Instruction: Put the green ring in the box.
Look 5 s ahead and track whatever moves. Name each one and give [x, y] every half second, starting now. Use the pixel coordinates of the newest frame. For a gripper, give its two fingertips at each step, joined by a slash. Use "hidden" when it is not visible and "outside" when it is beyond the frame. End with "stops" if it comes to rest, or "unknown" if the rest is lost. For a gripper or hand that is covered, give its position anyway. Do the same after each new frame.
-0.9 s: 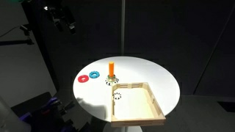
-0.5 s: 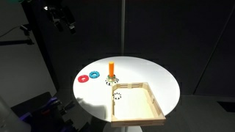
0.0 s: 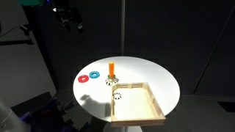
gripper: [81, 34]/[70, 32] [96, 43]/[86, 40] [102, 47]/[92, 43] [103, 54]/[94, 51] [107, 65]/[99, 60] [108, 70]/[100, 64] [109, 72]/[101, 66] [108, 75]/[101, 69] [110, 77]/[103, 72] [113, 78]/[106, 73] [115, 79]/[107, 74]

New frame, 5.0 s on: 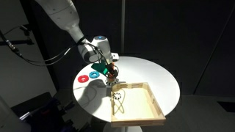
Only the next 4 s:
green ring: [111, 77] [112, 76] [113, 75] [114, 72] [115, 64] [117, 57] [120, 60] [120, 80] [120, 91]
orange peg with striped base: [112, 75] [112, 74] [113, 74] [114, 73] [116, 73] stops
gripper: [115, 79]/[107, 74] [115, 79]/[107, 75] [115, 77]/[110, 75] [116, 75]/[110, 72] [117, 67]/[112, 64] [118, 59]/[112, 56] [124, 59]/[119, 56] [128, 63]/[123, 60] [126, 64]/[118, 58]

